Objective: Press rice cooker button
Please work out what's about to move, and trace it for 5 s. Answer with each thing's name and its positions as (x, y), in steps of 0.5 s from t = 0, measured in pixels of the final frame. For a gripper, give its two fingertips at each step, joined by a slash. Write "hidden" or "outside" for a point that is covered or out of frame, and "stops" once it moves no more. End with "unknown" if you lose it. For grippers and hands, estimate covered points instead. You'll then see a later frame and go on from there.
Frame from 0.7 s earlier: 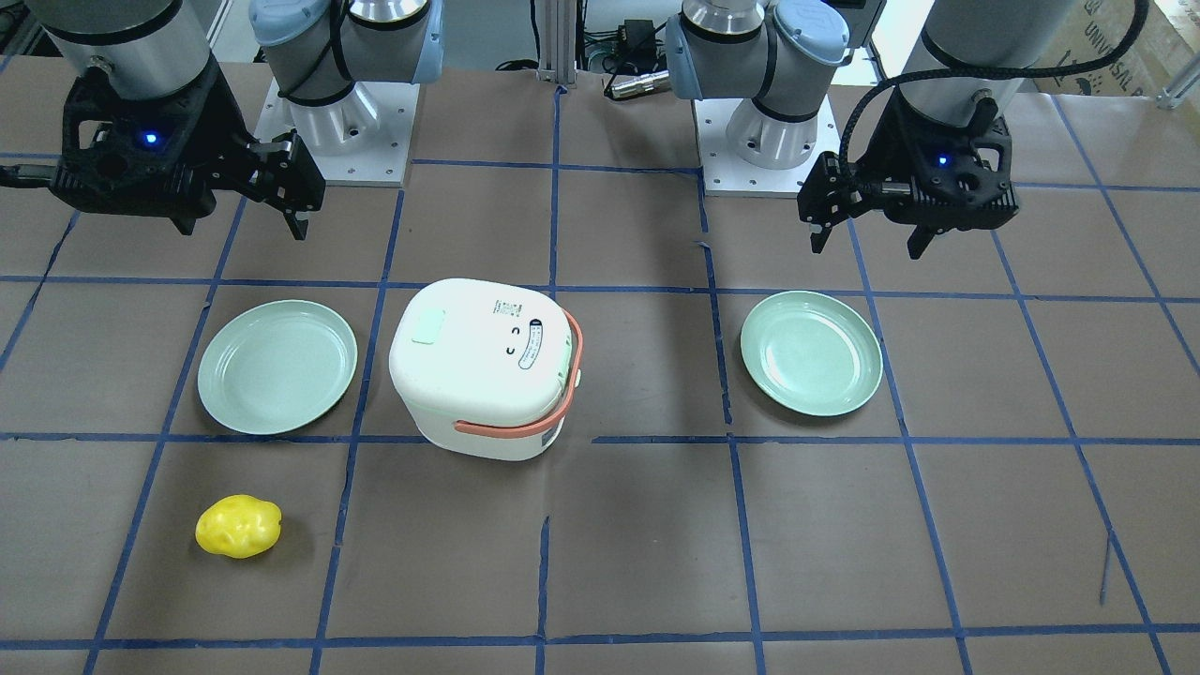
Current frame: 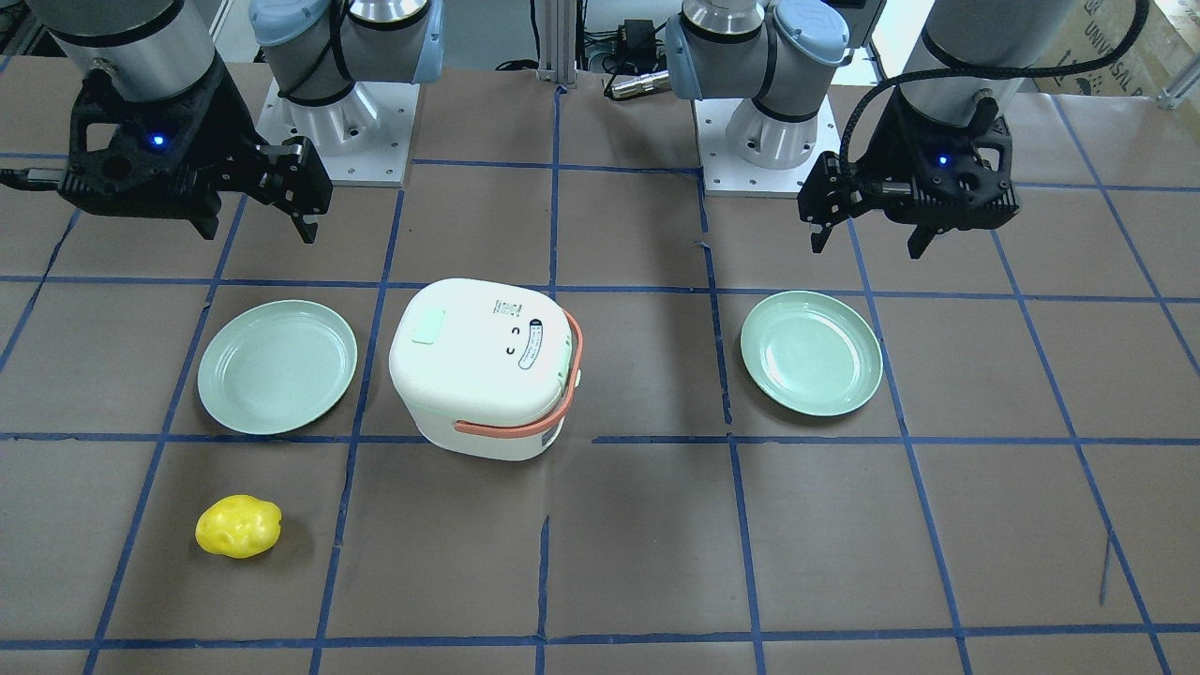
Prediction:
robot's right gripper: (309, 235)/(210, 233) (302, 240)/(258, 240) (289, 239)/(287, 239) (357, 254)/(357, 254) (400, 304)/(399, 304) (424, 317)/(423, 317) (417, 325)/(416, 325) (412, 328)/(411, 328) (411, 328)/(410, 328) (412, 328)/(412, 328) (421, 325)/(421, 325)

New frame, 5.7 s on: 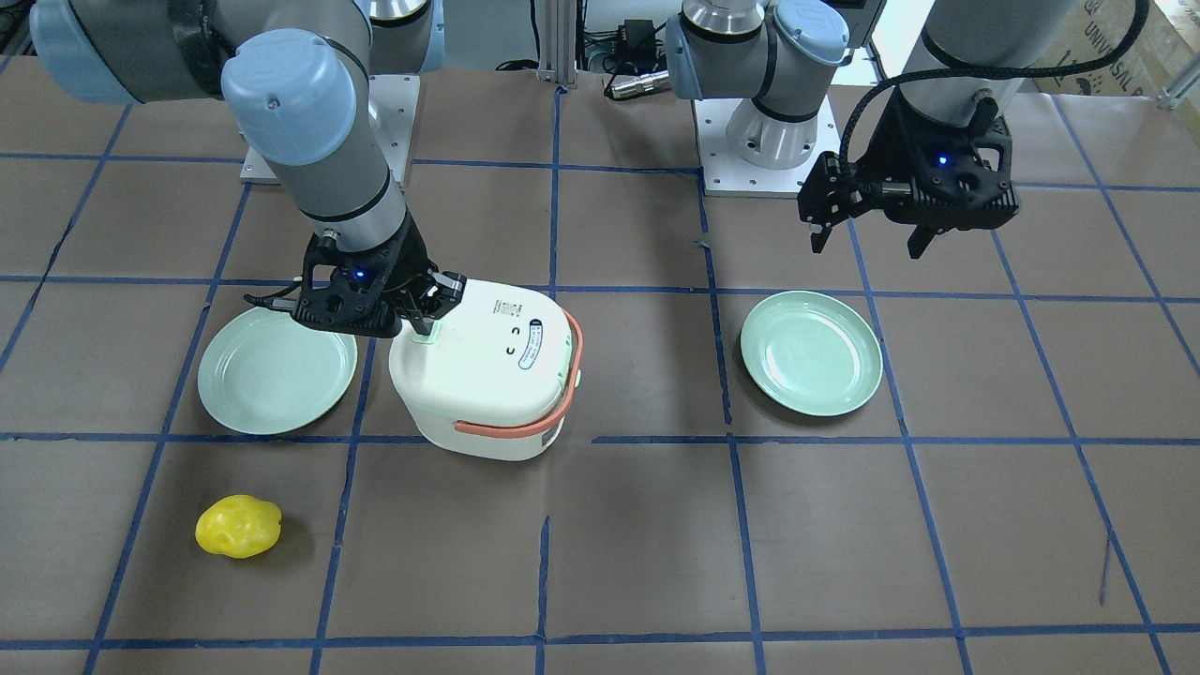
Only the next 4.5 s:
robot's right gripper: (425, 325)/(425, 325) (426, 328)/(426, 328) (427, 330)/(427, 330) (426, 320)/(425, 320) (379, 281)/(367, 280) (312, 260)/(247, 256) (306, 229)/(201, 224) (299, 238)/(196, 232) (292, 249)/(188, 243) (298, 254)/(194, 248)

